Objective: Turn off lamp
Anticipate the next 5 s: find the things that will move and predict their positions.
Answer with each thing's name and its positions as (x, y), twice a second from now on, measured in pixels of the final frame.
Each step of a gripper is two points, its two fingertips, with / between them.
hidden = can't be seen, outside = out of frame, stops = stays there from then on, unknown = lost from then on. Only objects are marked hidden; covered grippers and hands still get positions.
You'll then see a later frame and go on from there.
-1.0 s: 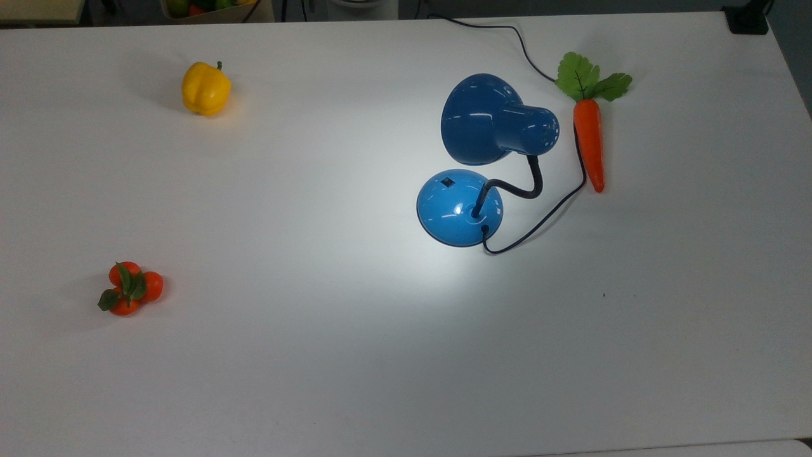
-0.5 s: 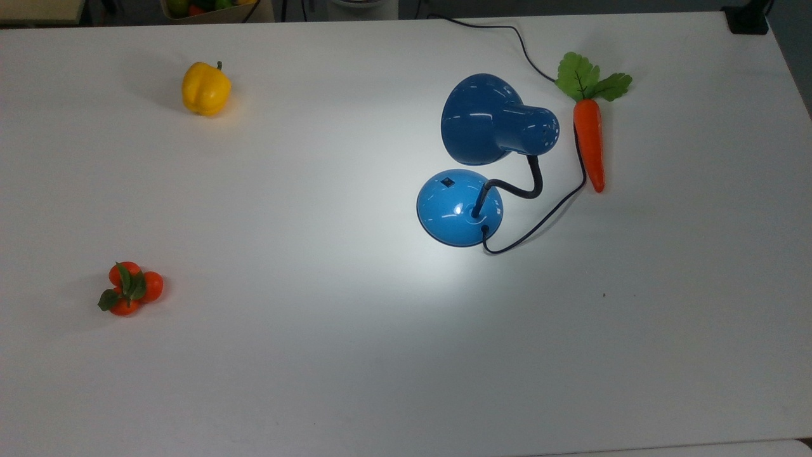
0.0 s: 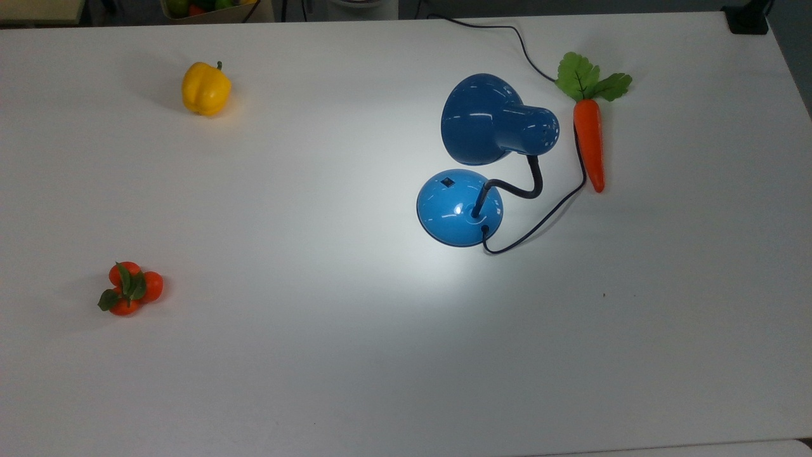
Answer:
gripper: outside/(306, 9) (259, 9)/(287, 13) (278, 13)/(279, 13) (326, 50)/(327, 50) (389, 115)/(389, 115) (415, 147)/(415, 147) (430, 161)/(431, 161) (439, 170)/(440, 170) (442, 181)/(443, 181) (442, 184)/(442, 183) (431, 168)/(432, 167)

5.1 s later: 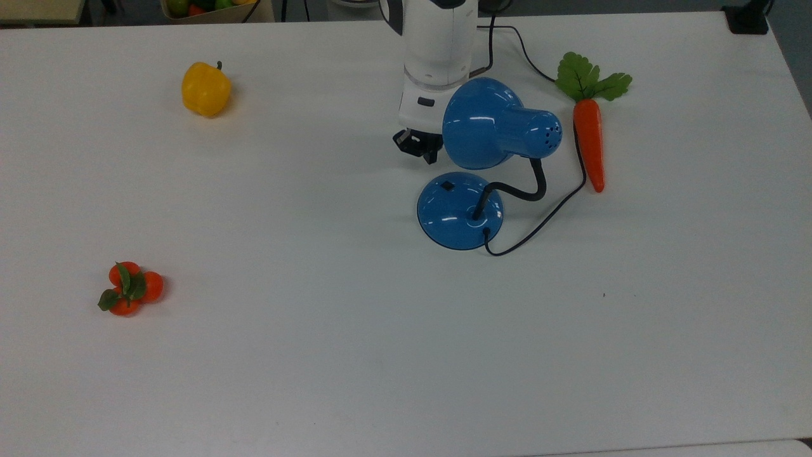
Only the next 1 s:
gripper: (429, 162)/(429, 161) (382, 104)/(382, 104) (313, 39)/(316, 39)

